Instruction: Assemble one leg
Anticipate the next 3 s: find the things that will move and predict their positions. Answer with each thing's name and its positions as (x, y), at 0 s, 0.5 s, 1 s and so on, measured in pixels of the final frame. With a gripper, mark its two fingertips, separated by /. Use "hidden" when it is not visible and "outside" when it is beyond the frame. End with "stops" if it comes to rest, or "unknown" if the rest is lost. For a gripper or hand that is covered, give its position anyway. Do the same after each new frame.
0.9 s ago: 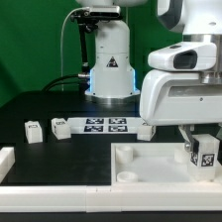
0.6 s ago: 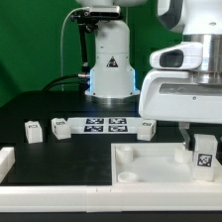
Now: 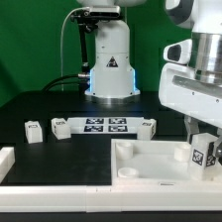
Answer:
white table leg with markers: (203, 156) (202, 157) (202, 157) (202, 157) (197, 157) (194, 157) (179, 154)
white square tabletop: (168, 165) (168, 168) (168, 168) (168, 168) (158, 166) (154, 164) (144, 156)
gripper: (198, 146)/(213, 153) (195, 145)/(216, 156) (185, 145)/outside (177, 150)/(219, 152) (185, 151)/(209, 152) (187, 150)/(207, 153) (176, 146)/(193, 153)

